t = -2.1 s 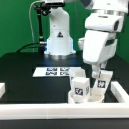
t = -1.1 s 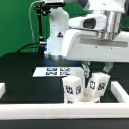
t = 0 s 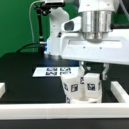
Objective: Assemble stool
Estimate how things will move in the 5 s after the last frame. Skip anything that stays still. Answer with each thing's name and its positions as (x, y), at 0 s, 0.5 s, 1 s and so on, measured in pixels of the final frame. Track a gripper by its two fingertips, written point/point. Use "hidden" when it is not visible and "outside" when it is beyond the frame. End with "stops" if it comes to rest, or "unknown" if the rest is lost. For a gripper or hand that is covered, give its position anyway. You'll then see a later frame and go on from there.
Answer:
white round stool seat: (84, 99) (84, 99) (84, 99) (87, 99) (89, 99) (91, 99) stops
white tagged stool leg: (93, 86) (92, 86) (93, 85) (96, 85) (97, 85) (99, 85) stops
white tagged stool leg: (71, 86) (72, 86) (72, 86) (76, 87) (78, 87) (80, 87) stops
white tagged stool leg: (84, 79) (84, 79) (84, 79) (86, 79) (87, 79) (88, 79) stops
gripper: (89, 77)/(101, 79) (91, 77)/(100, 79) (95, 77)/(100, 80) (102, 77)/(101, 80) (105, 77)/(101, 80) (105, 76)/(102, 80) (106, 65)/(104, 69) (100, 66)/(109, 70) (94, 66)/(113, 69) (91, 66)/(116, 68) (91, 66)/(116, 66)

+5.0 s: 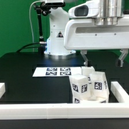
white round stool seat: (91, 99) (91, 99) (91, 99) (91, 99) (90, 99) (89, 98) (88, 97) (88, 97) (88, 97) (91, 97) (94, 96)
white tagged stool leg: (99, 85) (99, 85) (99, 85) (99, 85) (100, 85) (100, 84) (98, 84) (97, 85) (97, 86) (98, 86) (100, 86)
white tagged stool leg: (80, 87) (80, 87) (80, 87) (80, 87) (79, 86) (78, 85) (75, 84) (74, 84) (74, 84) (77, 82) (80, 81)
white tagged stool leg: (88, 79) (88, 79) (88, 79) (88, 79) (88, 79) (89, 78) (90, 78) (91, 78) (92, 78) (99, 78) (106, 78)
gripper: (91, 66)/(116, 66) (92, 69)/(110, 66) (93, 70)/(106, 68) (97, 75)/(108, 71) (96, 80)/(105, 77) (97, 79)/(104, 78) (92, 78)/(104, 77) (92, 78)/(105, 79) (92, 78)/(103, 80) (95, 78)/(103, 81) (98, 78)/(102, 81)

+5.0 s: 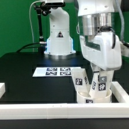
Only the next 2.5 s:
white round stool seat: (94, 96) (101, 96) stops
white tagged stool leg: (100, 86) (107, 86) (111, 85) stops
white tagged stool leg: (80, 81) (87, 80) (87, 81) stops
white tagged stool leg: (106, 78) (111, 78) (106, 77) stops
gripper: (98, 78)/(102, 81) (111, 78)/(109, 81) (114, 78)/(110, 81) (114, 69)/(111, 74) (112, 68)/(114, 73) (110, 67)/(115, 72)

